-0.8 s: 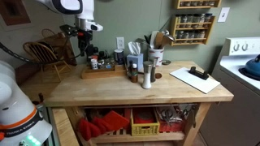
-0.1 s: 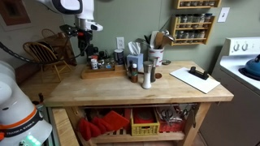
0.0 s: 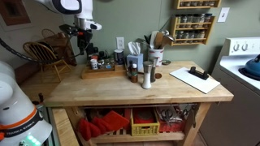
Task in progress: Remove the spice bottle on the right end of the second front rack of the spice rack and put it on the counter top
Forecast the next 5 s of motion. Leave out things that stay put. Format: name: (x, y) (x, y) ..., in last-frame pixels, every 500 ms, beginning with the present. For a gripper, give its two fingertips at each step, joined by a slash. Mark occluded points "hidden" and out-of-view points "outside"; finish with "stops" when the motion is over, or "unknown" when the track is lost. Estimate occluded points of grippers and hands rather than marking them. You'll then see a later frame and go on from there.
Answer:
gripper: (89, 60)/(82, 56) (91, 54)/(83, 52) (98, 54)/(92, 50) (102, 58)/(98, 55) (103, 57)/(99, 54) (106, 61)/(102, 57) (107, 63)/(104, 59) (109, 64)/(105, 61) (110, 65)/(107, 62) (110, 65)/(108, 62) (111, 57)/(109, 55)

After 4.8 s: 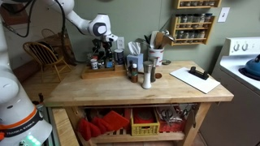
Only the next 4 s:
small spice jar with blue label: (109, 63) (114, 64) (118, 65) (118, 69) (117, 74) (115, 79) stops
gripper: (111, 61)/(109, 59) (112, 52)/(111, 50) (120, 58)/(121, 55) (118, 70)/(120, 67) (114, 77)/(119, 74) (113, 78)/(117, 75) (112, 77)/(117, 74) (110, 75)/(118, 70) (107, 68)/(113, 62)

